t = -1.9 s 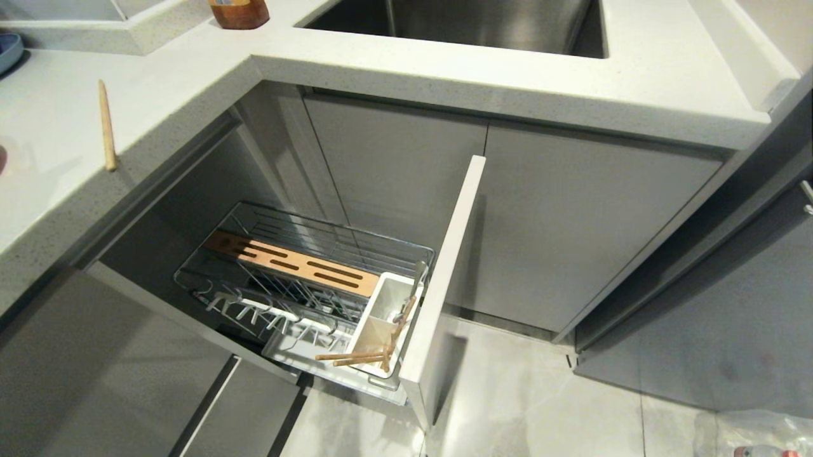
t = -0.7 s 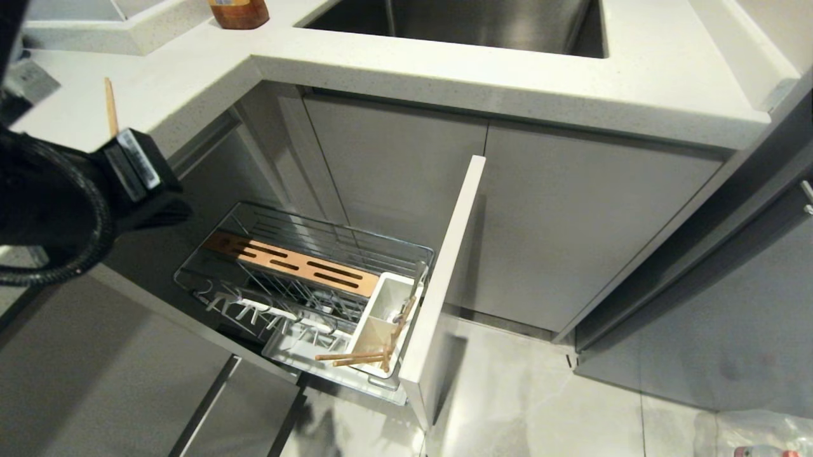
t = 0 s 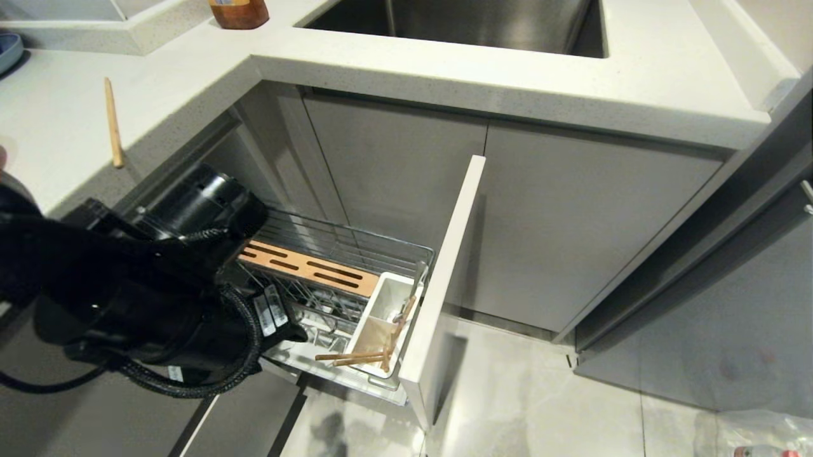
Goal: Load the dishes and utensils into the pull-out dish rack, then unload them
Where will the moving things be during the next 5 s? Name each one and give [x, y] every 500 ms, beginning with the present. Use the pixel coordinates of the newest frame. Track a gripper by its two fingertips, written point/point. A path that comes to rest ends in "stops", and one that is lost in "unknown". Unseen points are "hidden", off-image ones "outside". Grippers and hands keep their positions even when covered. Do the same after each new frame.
wooden chopstick: [349, 355] [349, 355] [349, 355] [349, 355] [349, 355] [348, 352] [344, 340] [340, 327] [311, 297] [266, 260] [175, 179]
robot's left gripper: [257, 360]/[299, 334] [281, 382]/[339, 344] [297, 381]/[355, 337] [302, 383]/[362, 336] [312, 376]/[355, 343] [331, 361]/[337, 357] [331, 357]/[335, 353] [323, 321]/[327, 317] [295, 285]/[300, 280] [247, 255]/[252, 249] [104, 174]/[109, 167]

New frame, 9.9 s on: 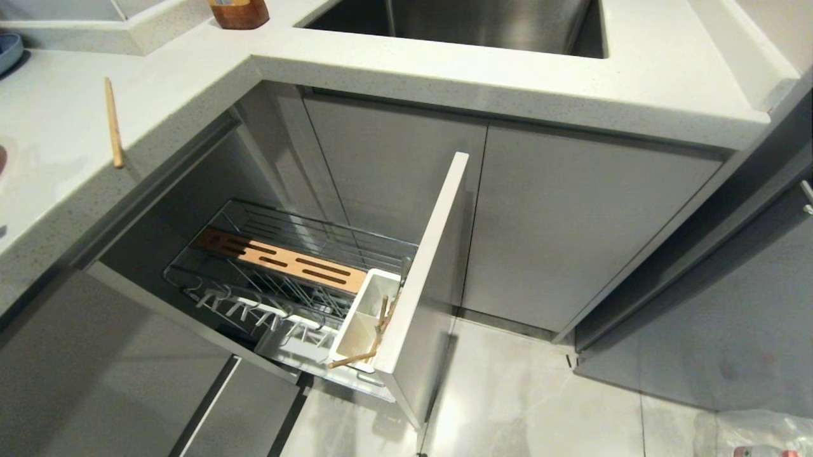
pull-out dish rack with grey front: [333, 294] [333, 294] [333, 294] [333, 294] [333, 294] [333, 294] [325, 292] [314, 289] [285, 279] [258, 268] [232, 256]
robot's left gripper: outside outside [42, 72]/[44, 71] [247, 99]/[248, 98] [378, 144]/[379, 143] [443, 212]/[444, 212] [459, 249]/[460, 249] [420, 247]/[421, 247] [358, 236]/[359, 236] [285, 226]/[286, 226] [196, 219]/[197, 219]

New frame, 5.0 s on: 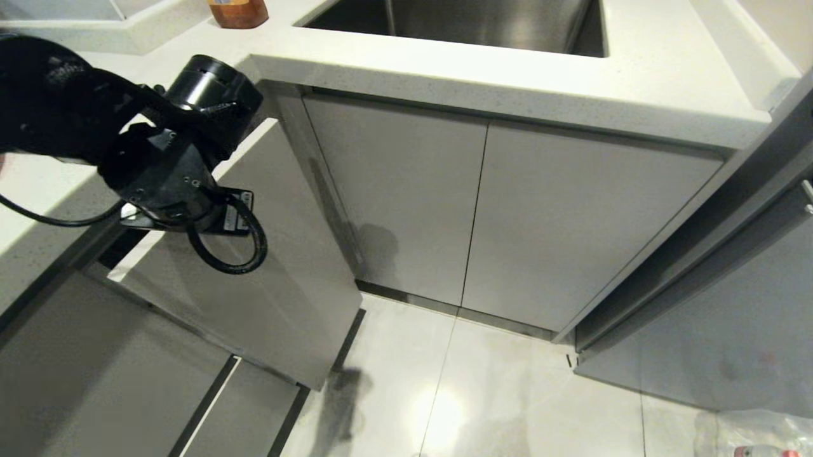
wooden chopstick: hidden hidden hidden hidden hidden hidden hidden hidden hidden [16, 158] [69, 178]
wooden chopstick: hidden hidden [113, 123] [113, 123] [113, 123] [113, 123] [113, 123] [113, 123] [132, 132] [169, 149] [206, 173]
pull-out dish rack with grey front: [232, 256] [224, 251] [217, 248] [217, 248] [217, 248] [217, 248] [217, 248] [217, 248] [227, 256] [245, 272] [265, 294]
robot's left gripper: [196, 219]/[197, 219] [208, 224]/[210, 224] [216, 189]/[218, 189] outside outside outside outside stops

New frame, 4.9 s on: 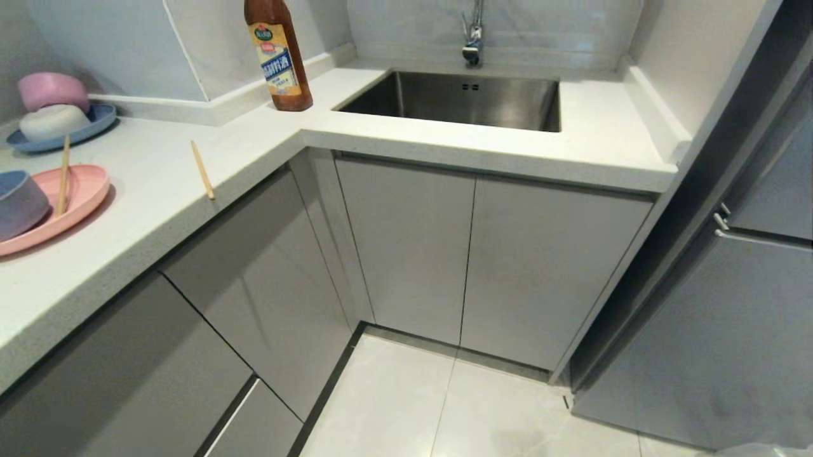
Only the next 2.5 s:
wooden chopstick: [63, 175] [108, 194] [142, 211] [153, 217] [160, 222] [160, 222]
wooden chopstick: [202, 170] [231, 192] [253, 211] [259, 218] [264, 223] [264, 223]
pull-out dish rack with grey front: [263, 291] [278, 312] [289, 332] [293, 340] stops

